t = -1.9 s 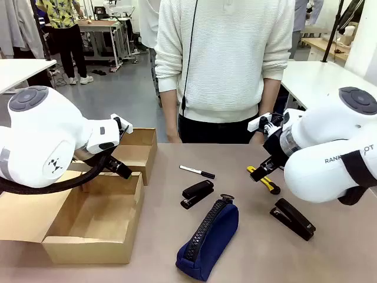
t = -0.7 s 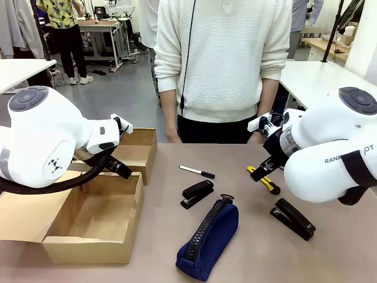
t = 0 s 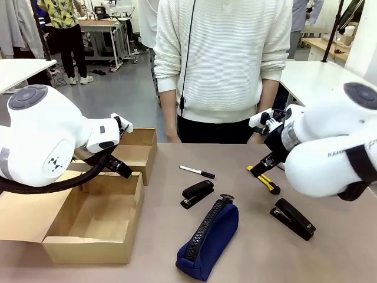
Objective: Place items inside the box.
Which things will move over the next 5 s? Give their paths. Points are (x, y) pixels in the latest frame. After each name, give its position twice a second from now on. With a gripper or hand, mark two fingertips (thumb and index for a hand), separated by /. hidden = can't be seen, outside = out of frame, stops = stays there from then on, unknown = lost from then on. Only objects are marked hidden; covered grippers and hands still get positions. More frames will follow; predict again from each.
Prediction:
large black stapler: (293, 219) (293, 219) (293, 219) (293, 219) (293, 219) (293, 219) (274, 190) (250, 153) (203, 117) (138, 132) (118, 152)
hand on the left: (181, 149)/(176, 157) (181, 149)/(176, 157) (180, 149)/(175, 157) (179, 149)/(174, 157) (178, 149)/(173, 157) (176, 148)/(172, 156) (183, 140)/(177, 148) (191, 131)/(185, 137) (201, 117)/(204, 138) (141, 138)/(126, 144) (124, 159)/(105, 159)
hand on the right: (246, 147)/(250, 155) (246, 147)/(250, 155) (244, 145)/(249, 153) (242, 143)/(247, 150) (240, 134)/(241, 141) (278, 187)/(286, 201) (268, 174)/(273, 187) (247, 144)/(245, 155) (199, 106)/(196, 120) (221, 119)/(219, 133) (244, 146)/(248, 153)
robot's left gripper: (130, 176)/(110, 164) (103, 134)/(82, 131) outside outside outside stops
robot's right gripper: (271, 161)/(251, 174) (320, 137)/(297, 137) outside outside outside outside outside outside outside (364, 162)/(353, 165) (354, 156)/(343, 159)

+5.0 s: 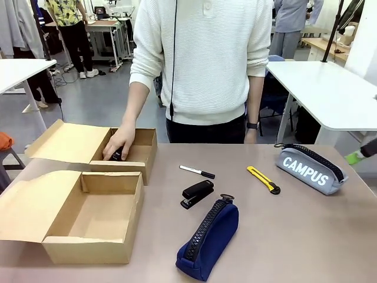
white marker with black cap: (197, 172) (197, 172) (197, 172) (197, 172) (197, 172) (197, 172) (197, 172) (192, 162) (183, 146) (169, 144) (150, 151)
grey pencil case: (311, 169) (311, 169) (311, 169) (311, 169) (314, 169) (331, 167) (348, 165) (350, 167) (342, 172) (320, 172) (287, 170)
hand on the left: (124, 159)/(105, 159) (132, 140)/(119, 144) (166, 145)/(161, 153) (164, 146)/(160, 154) (166, 146)/(162, 154) (181, 139)/(180, 148) (197, 132)/(197, 143) (198, 133)/(197, 142) (190, 139)/(185, 146) (178, 139)/(171, 144) (166, 135)/(158, 140)
hand on the right: (244, 146)/(248, 153) (236, 145)/(240, 153) (236, 146)/(240, 154) (238, 146)/(242, 154) (240, 146)/(244, 154) (242, 146)/(247, 154) (245, 146)/(250, 154) (247, 146)/(251, 154) (248, 146)/(252, 154) (247, 145)/(252, 153) (245, 144)/(250, 153)
robot's right gripper: (354, 156)/(343, 159) (326, 146)/(313, 153) (318, 150)/(305, 159) (312, 159)/(301, 166) (311, 163)/(302, 168) (308, 165)/(307, 166) (330, 160)/(329, 160) outside (372, 177)/(370, 177) (300, 165)/(298, 164) (303, 166)/(301, 166)

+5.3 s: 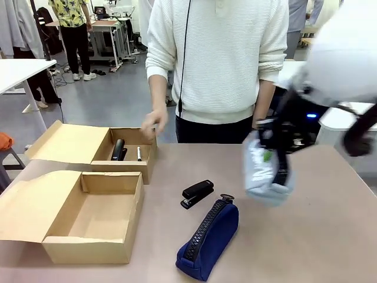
yellow utility knife: hidden hidden (263, 180) (263, 180) (263, 180) (263, 180) (263, 178) (262, 176) hidden hidden (137, 130)
grey pencil case: (268, 169) (191, 185) (114, 201) (98, 205) (96, 206) (97, 209) (97, 213) stops
hand on the left: (158, 133)/(150, 137) (161, 138)/(154, 143) (164, 142)/(159, 148) outside outside outside outside outside outside (180, 135)/(178, 143) (138, 129)/(132, 132)
hand on the right: (244, 143)/(249, 152) (238, 144)/(243, 153) (233, 145)/(237, 154) outside outside outside (252, 166)/(260, 171) (242, 171)/(249, 175) (217, 153)/(221, 161) (215, 138)/(219, 146) (234, 134)/(238, 141)
robot's right gripper: (258, 161)/(256, 160) (123, 188)/(121, 187) (107, 193)/(104, 192) (111, 182)/(109, 182) (101, 185)/(99, 185) (101, 200)/(99, 200) (102, 207)/(98, 207) (104, 209)/(88, 209) (111, 206)/(78, 205) (111, 203)/(71, 208) (155, 265)/(97, 281)

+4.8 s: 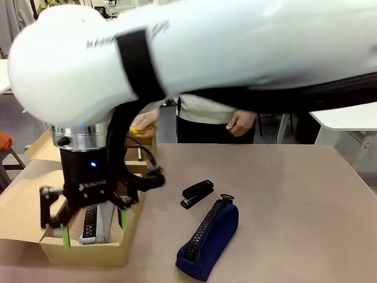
yellow utility knife: (137, 130) hidden (136, 156) stops
navy blue pencil case: (209, 239) (209, 239) (209, 239) (209, 239) (209, 239) (209, 239) (209, 239) (209, 239) (209, 239) (226, 207) (209, 175)
hand on the left: (138, 129)/(132, 132) outside (182, 114)/(181, 120) (174, 128)/(174, 136) (161, 146)/(157, 154) (163, 146)/(158, 154) (169, 146)/(164, 154) (176, 146)/(171, 154) (169, 144)/(163, 152) (176, 142)/(171, 147) (169, 134)/(161, 138)
hand on the right: (227, 127)/(232, 132) (243, 145)/(247, 153) outside outside (234, 145)/(239, 154) (235, 144)/(239, 152) (230, 141)/(234, 146) (214, 135)/(214, 144) (208, 211)/(222, 222) (226, 195)/(237, 202) (236, 166)/(241, 173)
robot's right gripper: (125, 235)/(72, 251) (172, 266)/(119, 278) (187, 218)/(144, 209) (302, 185)/(300, 139) (362, 188)/(368, 144) (361, 199)/(361, 157) (362, 198)/(364, 155) (362, 198)/(364, 155) (307, 213)/(295, 186) (365, 192)/(366, 162) (351, 196)/(350, 168)

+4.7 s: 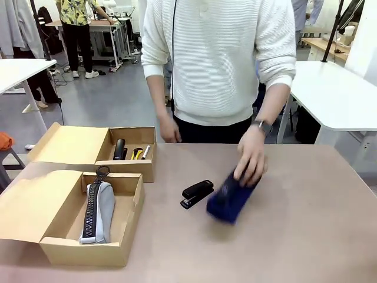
navy blue pencil case: (234, 191) (192, 165) (150, 138) (133, 137) (134, 150) stops
hand on the left: (180, 141)/(175, 144) (161, 130)/(152, 134) (141, 118)/(129, 124) (137, 128)/(122, 134) (144, 141)/(129, 147) (160, 121)/(149, 127) (166, 143)/(162, 150) (163, 146)/(159, 154) (161, 146)/(157, 154) (164, 145)/(160, 154) (170, 145)/(166, 153)
hand on the right: (236, 179)/(243, 185) (235, 157)/(239, 166) (234, 135)/(234, 147) outside outside (242, 145)/(246, 153) (238, 145)/(243, 153) (235, 145)/(240, 153) (239, 145)/(244, 153) (241, 145)/(245, 153) (237, 143)/(241, 150)
robot's right gripper: outside (348, 195)/(344, 168) (260, 200)/(236, 187) (254, 203)/(231, 197) (219, 180)/(212, 196) (208, 175)/(206, 191) (202, 179)/(205, 195) (198, 184)/(204, 199) (194, 184)/(202, 199) (196, 194)/(198, 198) (197, 194)/(200, 199)

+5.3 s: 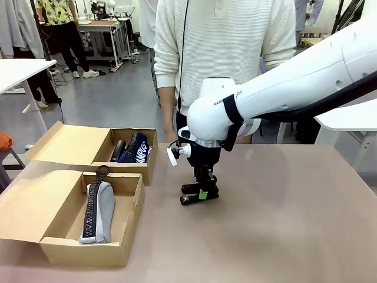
small black stapler: (199, 193) (222, 197) (263, 208) (243, 196) (224, 171) (244, 163) (237, 170) (210, 171) (142, 176) (123, 194) (122, 204)
cardboard box with hinged lid: (104, 152) (104, 152) (104, 152) (117, 146) (124, 153) stops
hand on the left: (178, 146)/(173, 153) (145, 118)/(143, 126) (91, 113)/(93, 123) (106, 78)/(94, 98) (151, 122)/(143, 120) (154, 130)/(150, 134) (158, 124)/(153, 127) (161, 143)/(156, 150) (159, 143)/(155, 150) outside outside
hand on the right: (232, 140)/(235, 146) (143, 116)/(140, 126) (67, 138)/(62, 162) (92, 104)/(77, 128) (142, 141)/(144, 153) (143, 156)/(154, 162) (176, 131)/(180, 139) (241, 142)/(245, 150) outside (242, 146)/(246, 153) outside
robot's right gripper: (199, 193)/(202, 198) (225, 199)/(221, 205) (265, 210)/(257, 213) (235, 193)/(226, 190) (225, 175)/(217, 168) (243, 166)/(235, 158) (236, 173)/(227, 166) (212, 172)/(203, 166) (136, 180)/(125, 177) (129, 192)/(117, 190) (127, 201)/(112, 201)

